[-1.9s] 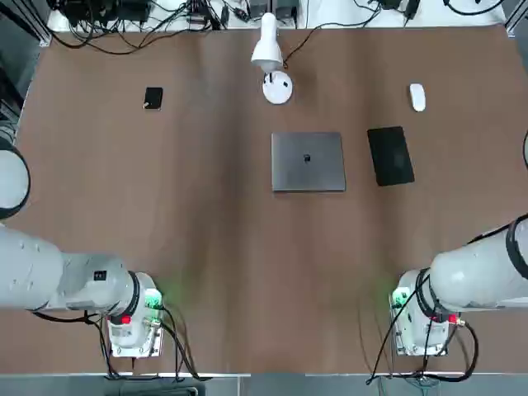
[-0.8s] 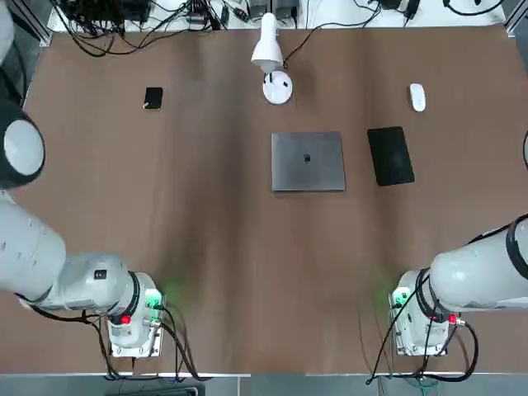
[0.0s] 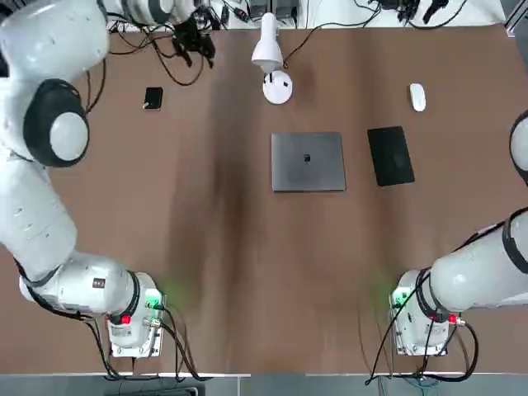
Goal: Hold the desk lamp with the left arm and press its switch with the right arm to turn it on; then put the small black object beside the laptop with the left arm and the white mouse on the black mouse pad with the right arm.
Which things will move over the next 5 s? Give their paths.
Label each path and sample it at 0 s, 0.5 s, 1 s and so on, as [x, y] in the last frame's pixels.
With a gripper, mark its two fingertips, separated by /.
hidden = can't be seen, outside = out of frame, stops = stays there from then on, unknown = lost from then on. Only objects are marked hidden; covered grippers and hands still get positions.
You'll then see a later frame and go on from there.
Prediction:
left gripper: [191, 66]/[212, 68] [220, 71]/[237, 77] [251, 71]/[264, 80] [257, 70]/[268, 82] [263, 70]/[272, 84] [266, 69]/[273, 84] [270, 73]/[274, 83] stops
right gripper: [400, 21]/[426, 23] [342, 41]/[355, 47] [311, 66]/[315, 68] [301, 71]/[305, 73] [291, 75]/[294, 77] [283, 79]/[285, 82] stops

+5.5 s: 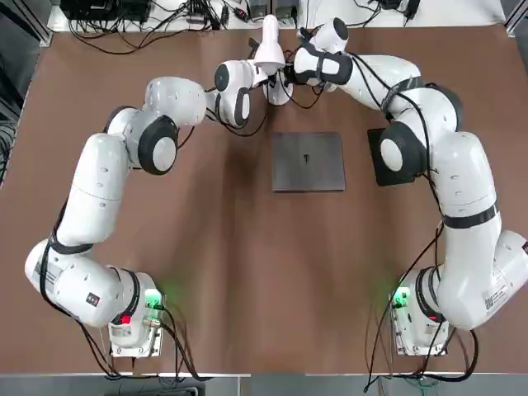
left gripper: [271, 75]/[273, 83] [271, 75]/[273, 83] [270, 75]/[273, 84] [270, 73]/[275, 86] [265, 75]/[274, 93] [238, 85]/[251, 101] [197, 89]/[213, 98] [163, 89]/[182, 91] [144, 87]/[164, 86] [140, 92]/[160, 89] [141, 95]/[161, 92]
right gripper: [280, 80]/[283, 82] [280, 82]/[282, 84] [285, 79]/[289, 82] [306, 64]/[319, 70] [336, 55]/[355, 62] [382, 63]/[402, 66] [408, 82]/[428, 85] [412, 85]/[433, 85] [409, 93]/[429, 93] stops

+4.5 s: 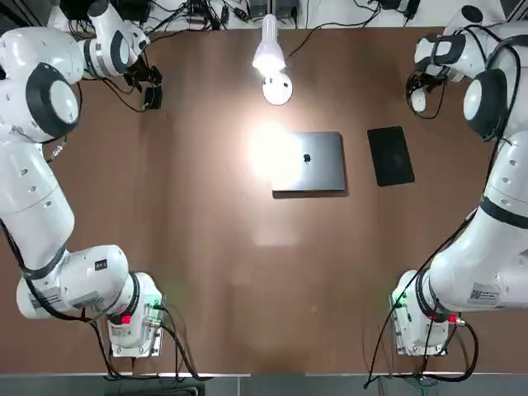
small black box: [153, 98] [153, 98] [153, 98] [153, 98] [152, 97] [152, 97] [181, 115] [210, 133] [232, 147] [243, 156] [246, 157]
white computer mouse: [417, 97] [417, 97] [417, 97] [415, 91] [413, 85] [411, 79] [406, 104] [402, 129] [397, 145] [392, 149] [391, 150]
left gripper: [140, 92]/[160, 89] [141, 95]/[161, 92] [144, 99]/[161, 96] [144, 99]/[161, 95] [144, 98]/[161, 95] [144, 98]/[161, 95] [172, 116]/[190, 114] [201, 134]/[219, 133] [223, 149]/[242, 148] [234, 157]/[253, 156] [236, 158]/[258, 156]
right gripper: [408, 95]/[428, 94] [408, 97]/[427, 96] [410, 97]/[426, 96] [408, 90]/[424, 90] [405, 84]/[421, 84] [403, 78]/[419, 78] [398, 103]/[415, 102] [394, 128]/[410, 126] [389, 144]/[406, 142] [383, 147]/[402, 145] [383, 126]/[404, 124]

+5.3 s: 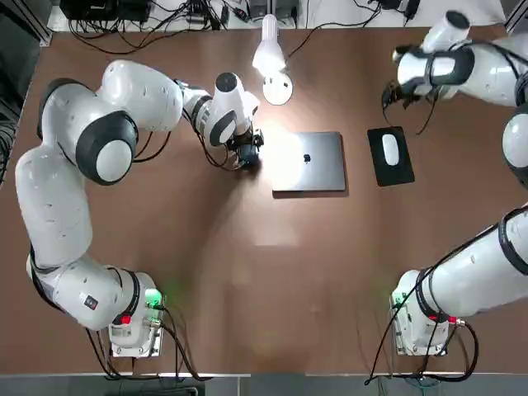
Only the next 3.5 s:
left gripper: [236, 157]/[260, 154] [220, 144]/[244, 143] [197, 121]/[222, 120] [165, 81]/[192, 79] [132, 41]/[161, 39] [92, 26]/[121, 25] [71, 24]/[97, 23] [76, 25]/[102, 23]
right gripper: [384, 109]/[405, 108] [410, 60]/[434, 61] [427, 31]/[451, 33] outside outside outside outside outside

